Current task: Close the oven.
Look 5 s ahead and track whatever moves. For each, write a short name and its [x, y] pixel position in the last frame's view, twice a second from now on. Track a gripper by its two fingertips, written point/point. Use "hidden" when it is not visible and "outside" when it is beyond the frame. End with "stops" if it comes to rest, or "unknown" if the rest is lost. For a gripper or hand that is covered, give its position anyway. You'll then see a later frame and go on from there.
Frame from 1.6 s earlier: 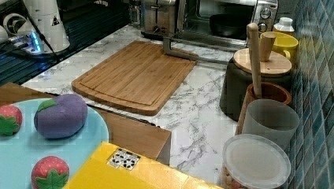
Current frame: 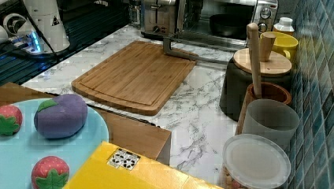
robot gripper: outside outside [179, 35]/[193, 46] [177, 39]/[191, 49] [176, 42]/[189, 53] [179, 42]/[192, 52] [182, 41]/[195, 51] [183, 39]/[196, 48] outside outside outside

